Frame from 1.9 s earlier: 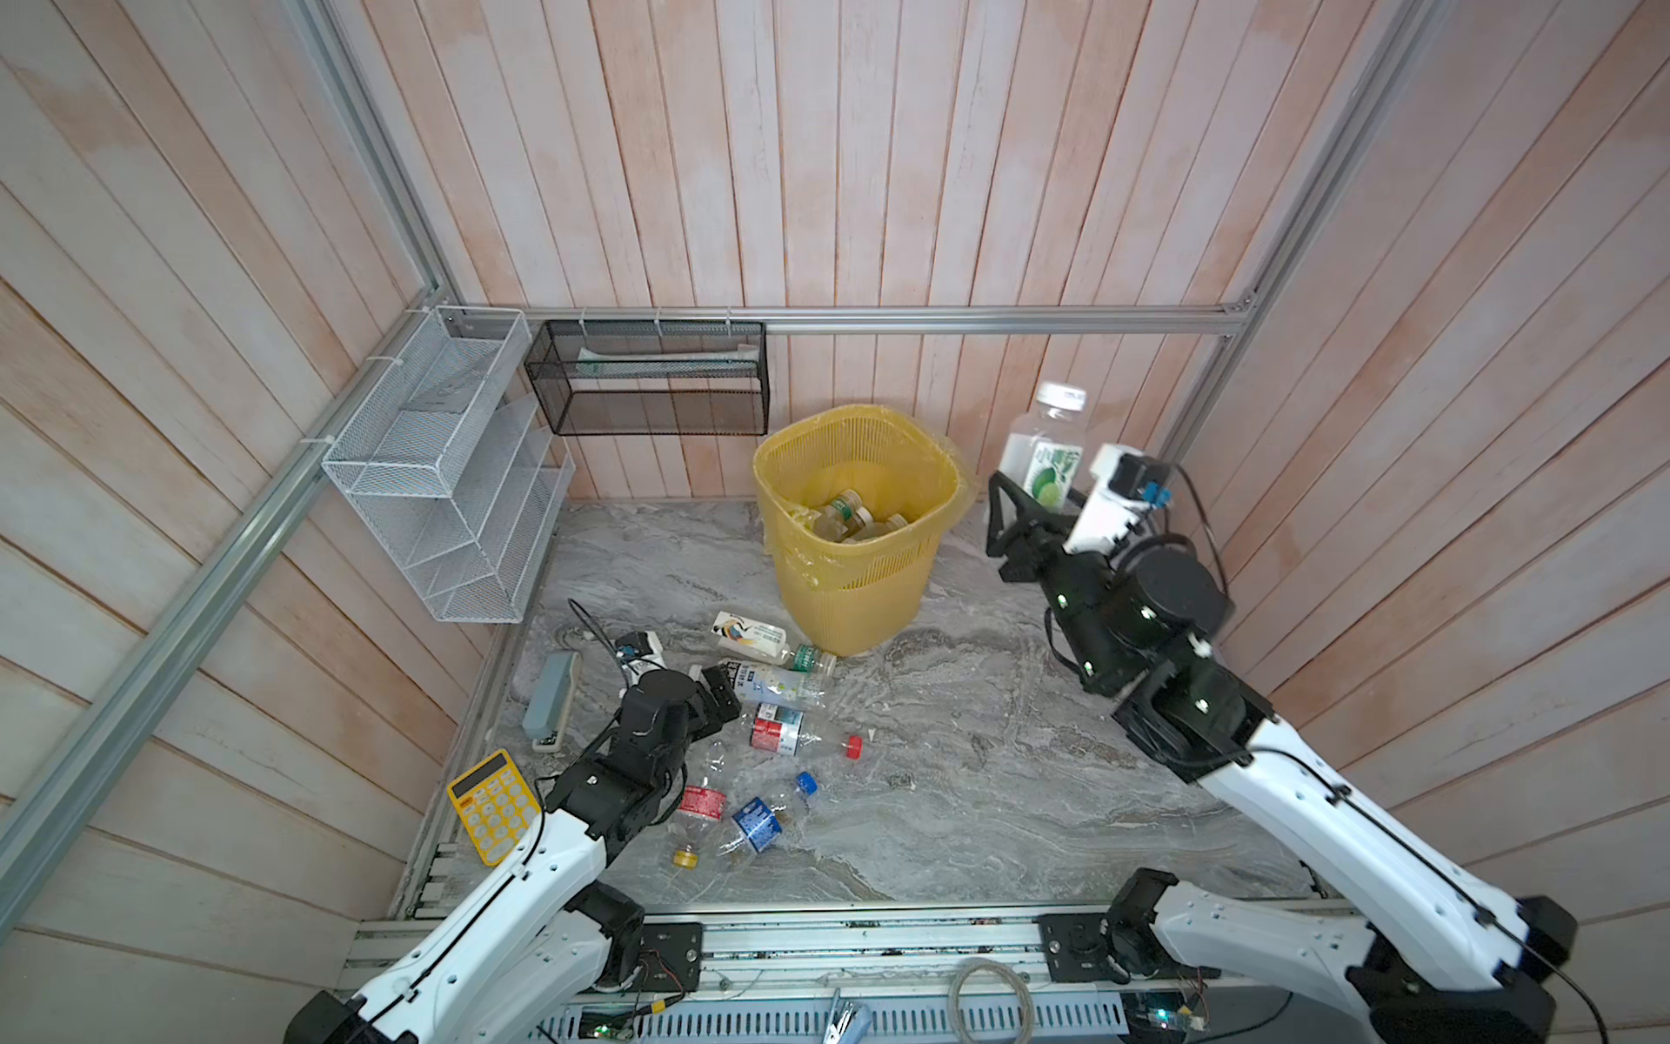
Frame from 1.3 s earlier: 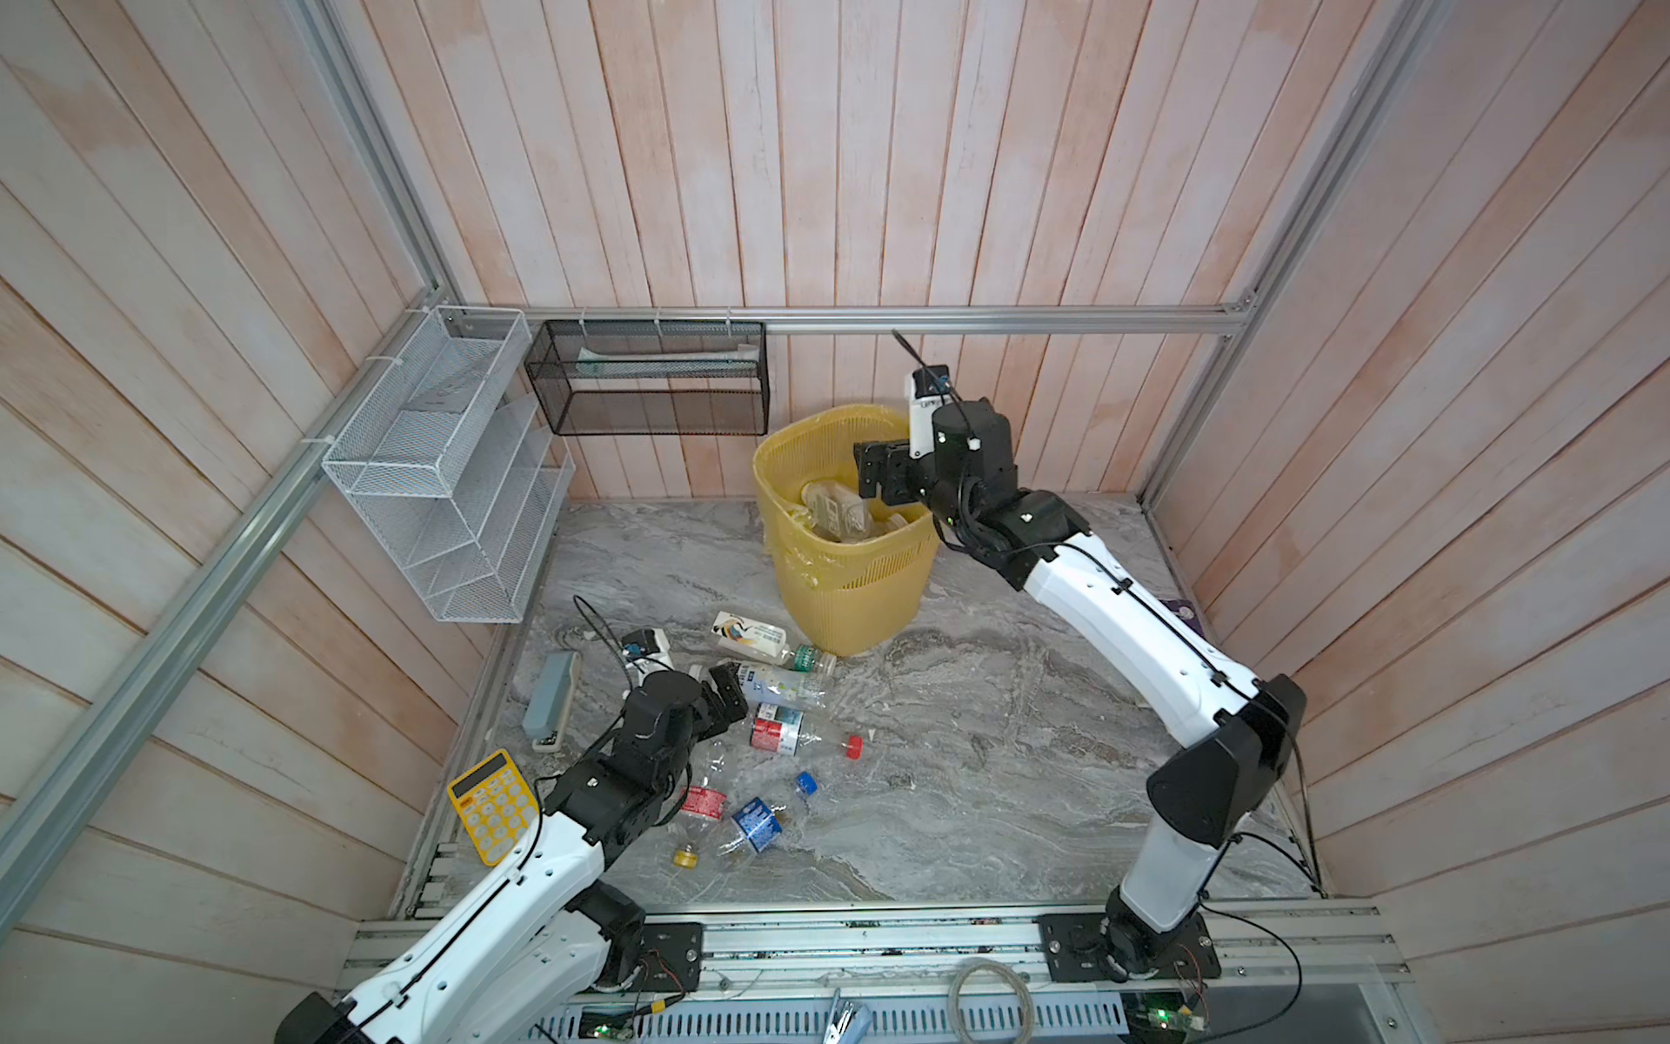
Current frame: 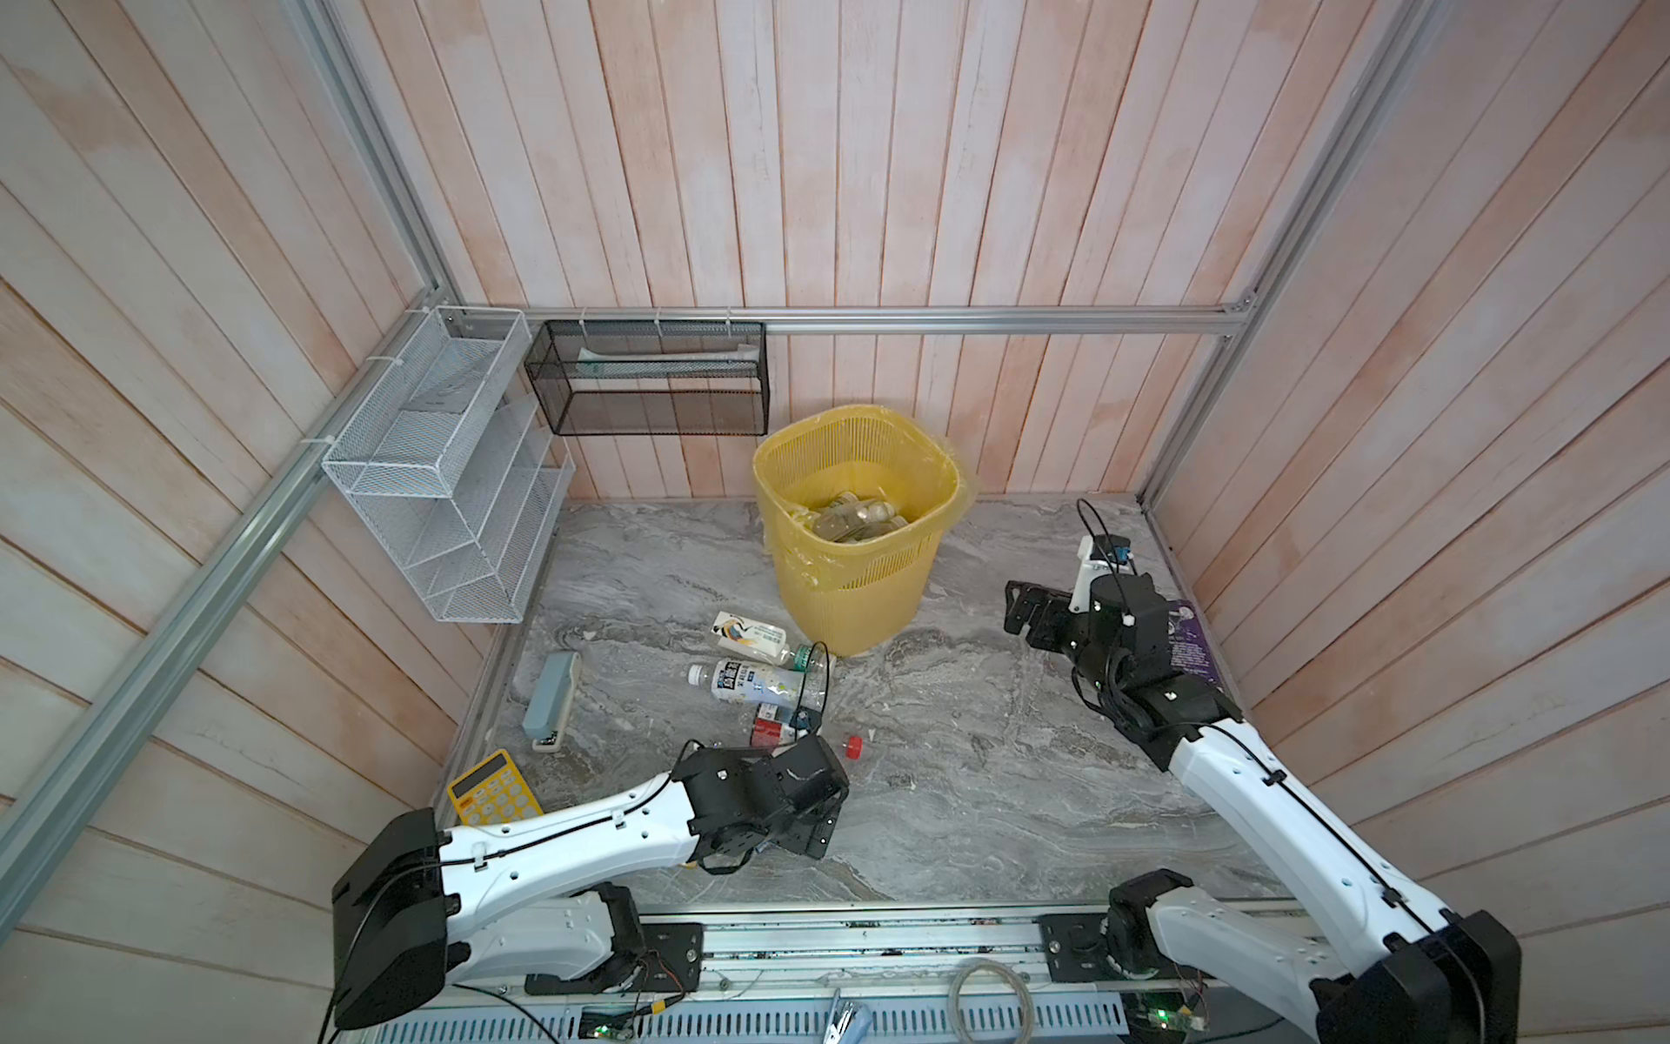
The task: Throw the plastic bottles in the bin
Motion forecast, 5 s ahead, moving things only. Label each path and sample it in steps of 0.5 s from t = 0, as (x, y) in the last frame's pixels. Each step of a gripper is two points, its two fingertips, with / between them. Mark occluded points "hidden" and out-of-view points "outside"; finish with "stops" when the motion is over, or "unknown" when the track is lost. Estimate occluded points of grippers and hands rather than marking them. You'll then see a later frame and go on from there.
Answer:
bottle with blue cap and label: hidden (780, 846) (793, 859) (832, 791) (775, 527) (879, 516) hidden hidden hidden hidden hidden
left gripper: (835, 783)/(822, 846) (830, 812)/(817, 864) (791, 840)/(830, 869) (819, 765)/(859, 791) (744, 532)/(817, 519) (839, 458)/(891, 452) (788, 449)/(845, 433) (702, 590)/(733, 582) (678, 684)/(707, 692) (676, 699)/(705, 718) (676, 702)/(705, 723)
right gripper: (1007, 582)/(1007, 626) (1005, 582)/(1005, 626) (1007, 587)/(1007, 629) (1015, 592)/(1012, 634) (1036, 603)/(1033, 647) (1029, 605)/(1029, 649) (1020, 606)/(1023, 652) (898, 660)/(924, 705) (793, 720)/(825, 754) (780, 742)/(807, 772) (777, 746)/(797, 775)

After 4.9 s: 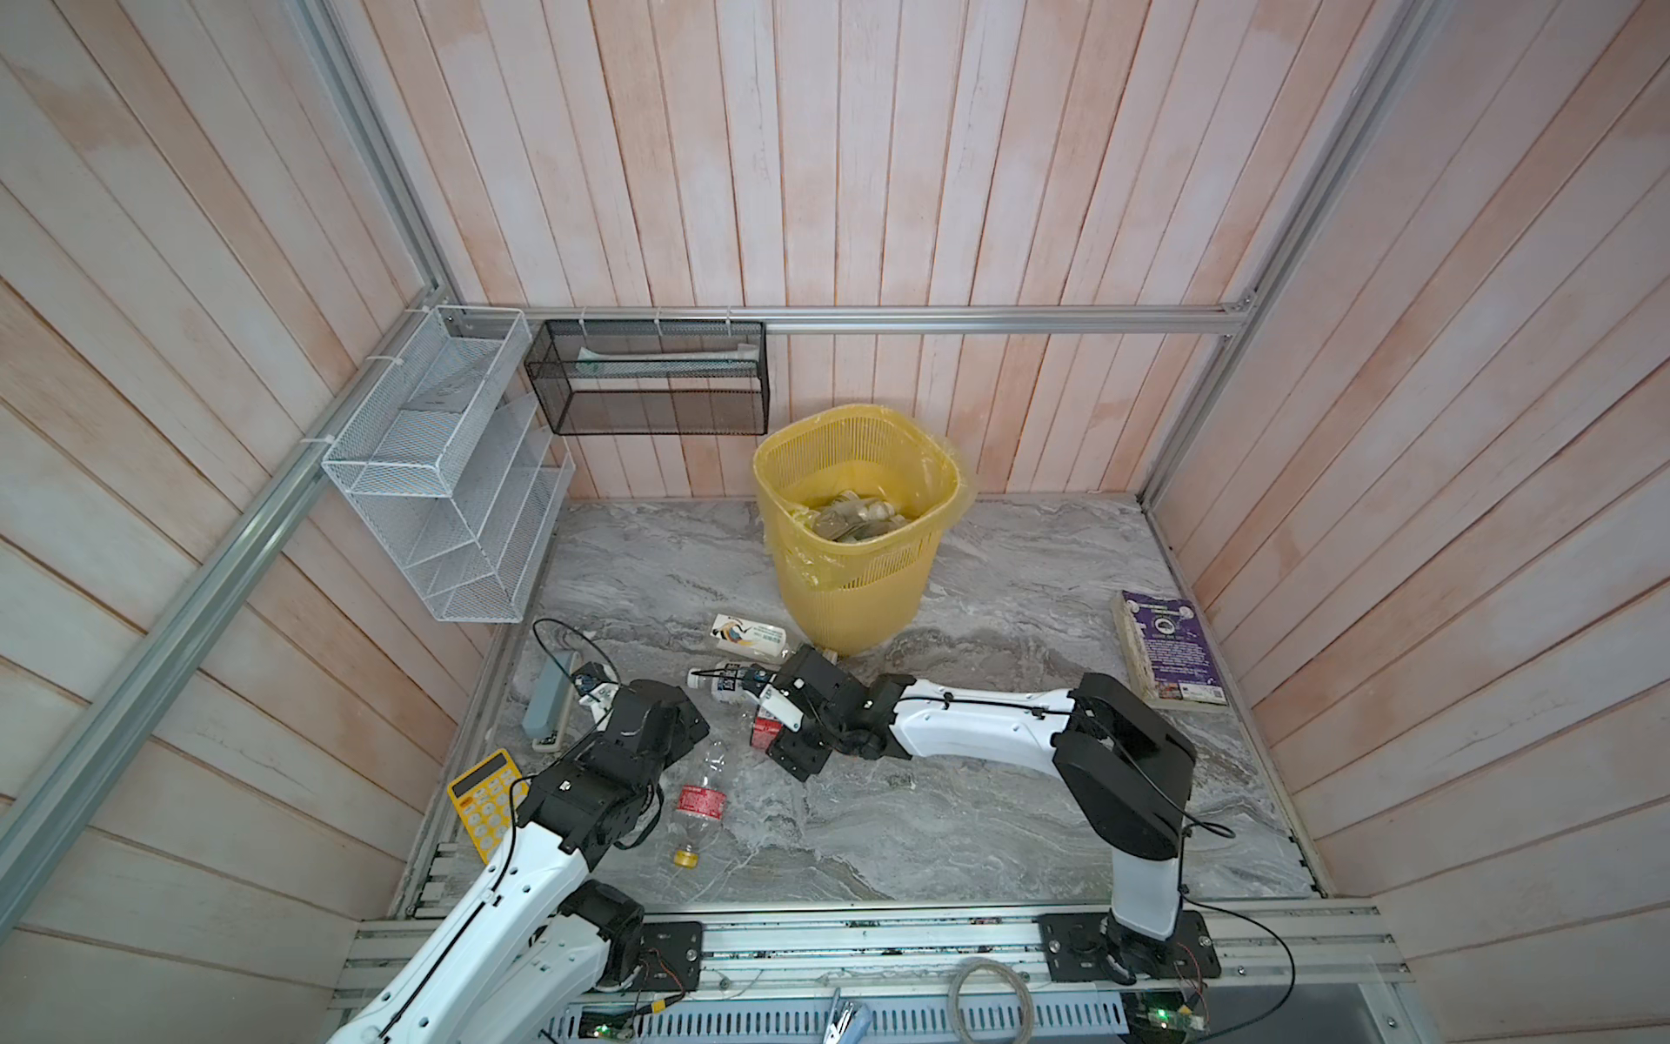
bottle with red cap and label: (791, 739) (788, 749) (796, 749) (911, 603) (952, 397) (837, 497) (814, 517) stops
red-label bottle with yellow cap: (702, 804) (702, 804) (702, 804) (702, 804) (702, 804) (704, 804) (711, 806) (719, 804) (731, 802) (737, 785) (727, 571)
left gripper: (676, 702)/(705, 723) (676, 702)/(705, 723) (676, 702)/(705, 723) (686, 702)/(718, 726) (699, 710)/(733, 731) (704, 729)/(740, 750) (714, 755)/(752, 774) (708, 785)/(756, 792) (713, 793)/(761, 794) (717, 773)/(762, 773) (702, 565)/(753, 544)
right gripper: (772, 749)/(801, 775) (793, 733)/(783, 773) (801, 736)/(788, 770) (879, 626)/(942, 634) (916, 418)/(978, 433) (892, 424)/(926, 446) (955, 477)/(968, 512) (1009, 562)/(1009, 607) (1022, 588)/(1020, 633) (1027, 592)/(1026, 638) (1045, 587)/(1041, 637)

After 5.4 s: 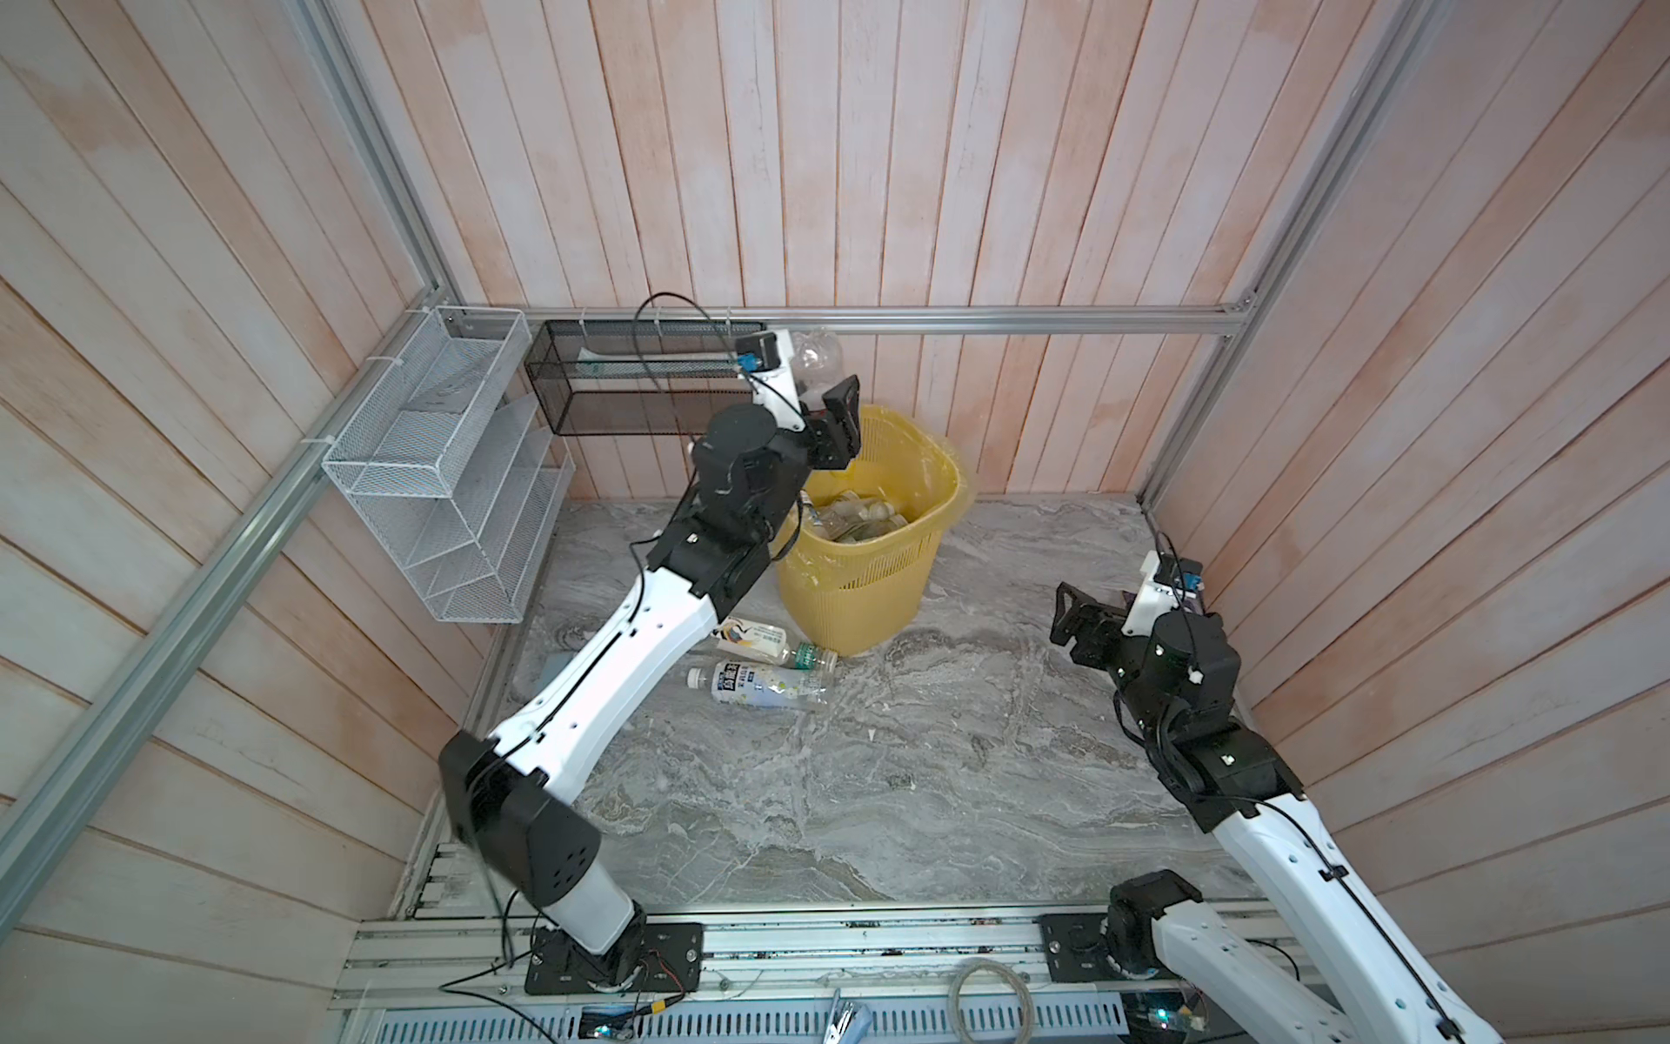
red-label bottle with yellow cap: (817, 391) (882, 514) stops
clear bottle with white cap: (759, 684) (759, 684) (759, 684) (759, 684) (757, 685) (752, 690) (745, 694) (717, 666) (639, 535) (796, 479) (835, 471)
left gripper: (798, 394)/(853, 381) (819, 425)/(872, 407) (739, 575)/(772, 562) (744, 633)/(772, 630) (755, 658)/(774, 672) (767, 667)/(764, 700) (767, 675)/(751, 715) (730, 655)/(735, 679) (636, 558)/(677, 531) (769, 470)/(806, 444) (758, 474)/(808, 450)
right gripper: (1059, 585)/(1052, 637) (1070, 590)/(1062, 642) (1051, 599)/(1046, 647) stops

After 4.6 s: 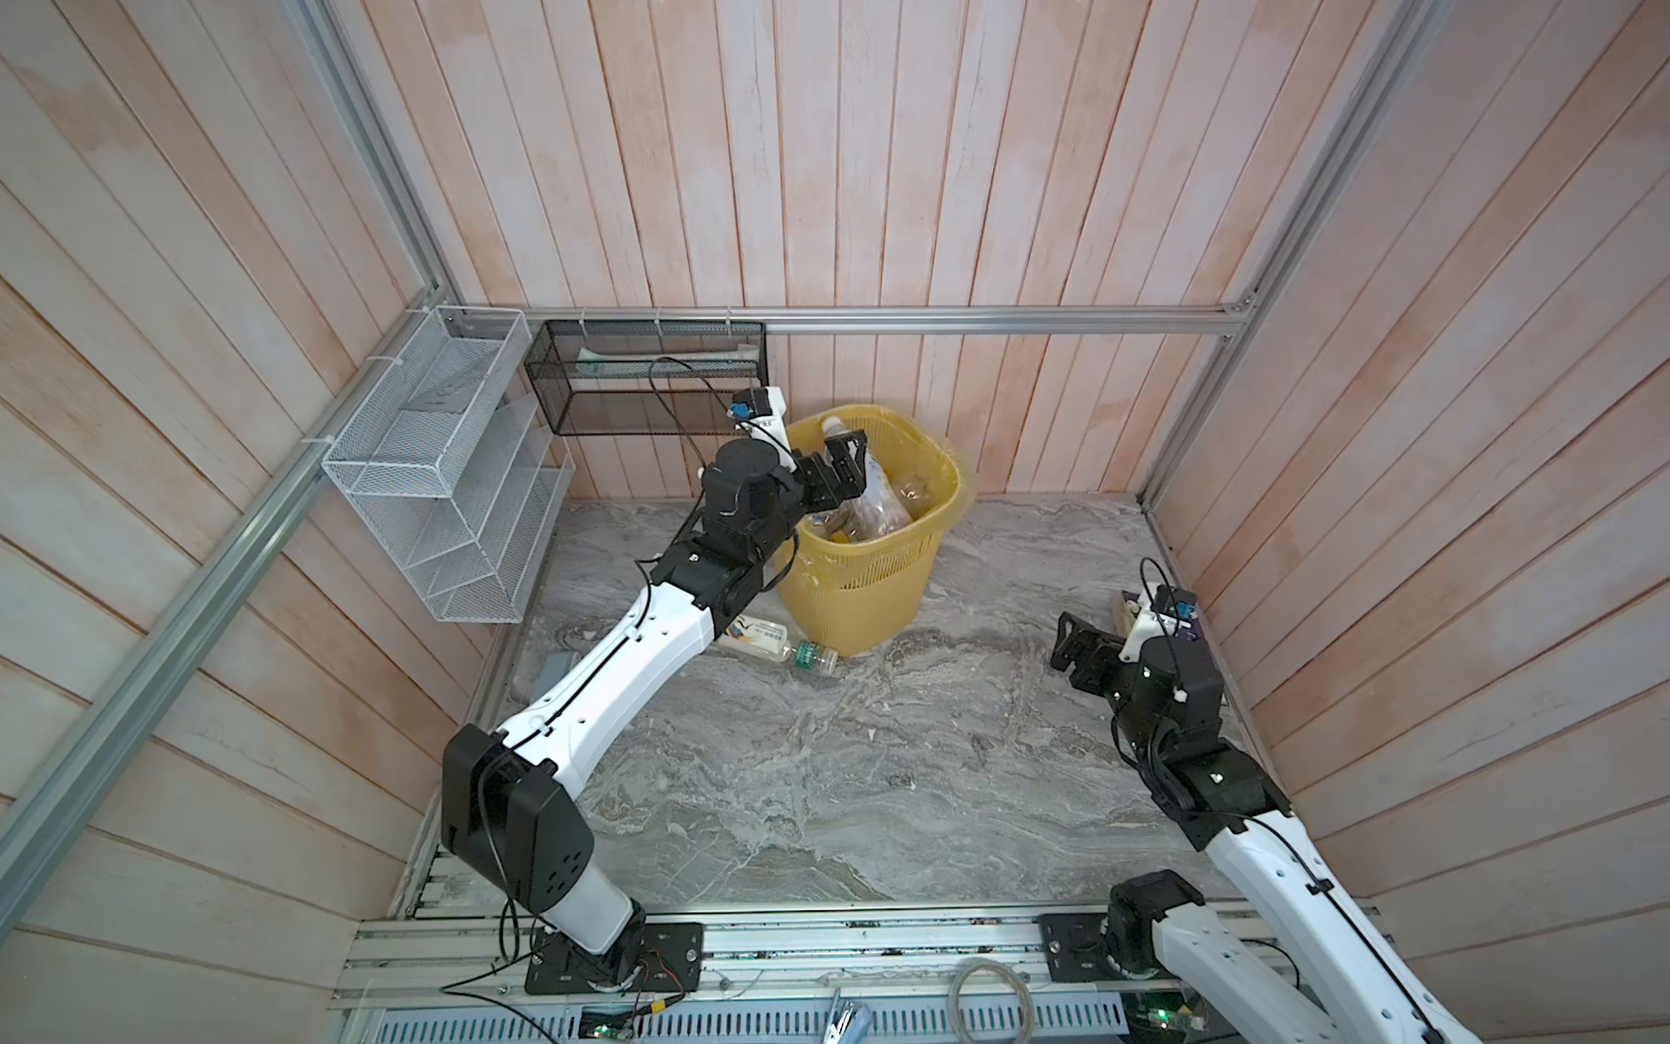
clear bottle with white cap: (864, 478) (827, 470) stops
cream-label bottle with green band: (772, 642) (772, 642) (772, 642) (772, 642) (772, 640) (772, 638) (764, 647) (726, 607) (680, 454) (817, 408) (845, 483)
left gripper: (830, 452)/(861, 433) (736, 485)/(790, 460) (703, 562)/(744, 546) (716, 602)/(748, 610) (734, 616)/(765, 622) (739, 626)/(774, 606) (738, 636)/(774, 612) (691, 587)/(725, 563) (619, 439)/(665, 401) (761, 351)/(806, 320) (740, 418)/(782, 396)
right gripper: (1062, 613)/(1052, 663) (1053, 611)/(1048, 665) (1032, 609)/(1033, 664) (1026, 611)/(1028, 666) (1029, 620)/(1030, 673) (1034, 631)/(1032, 681) (1038, 636)/(1033, 684) (1040, 632)/(1035, 680) (1043, 624)/(1038, 673) stops

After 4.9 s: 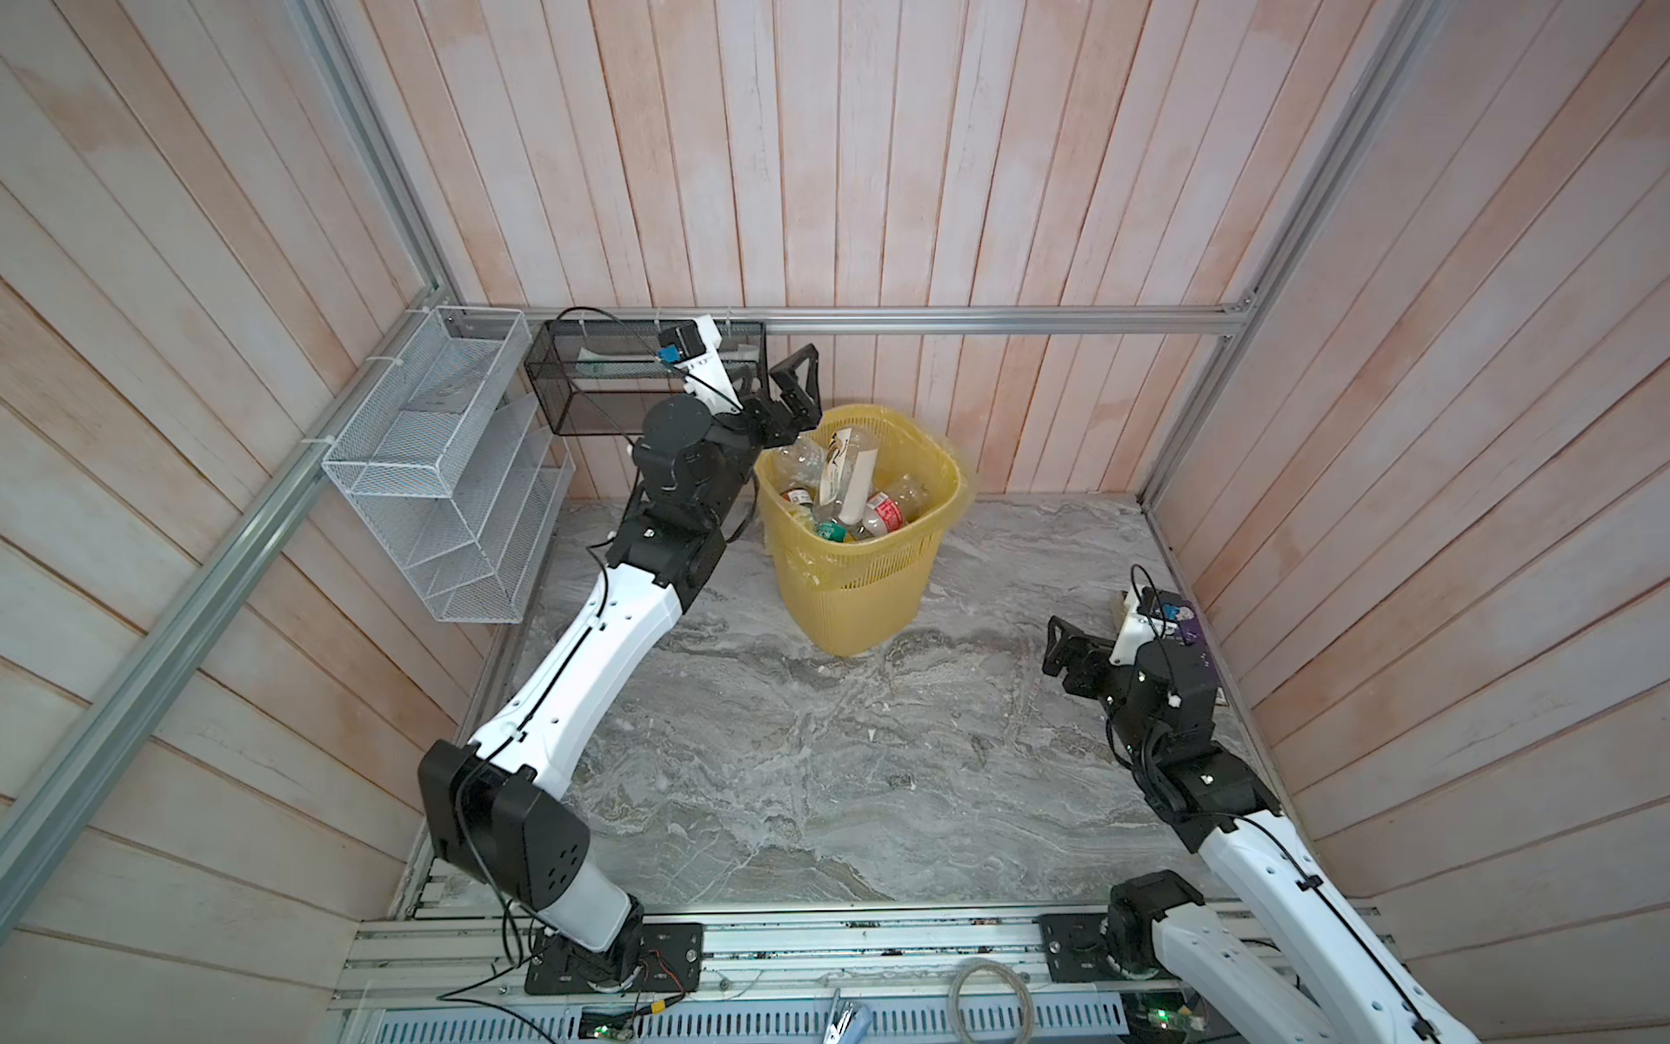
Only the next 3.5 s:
left gripper: (767, 371)/(811, 347) (664, 548)/(702, 528) (623, 618)/(664, 607) (617, 628)/(660, 620) stops

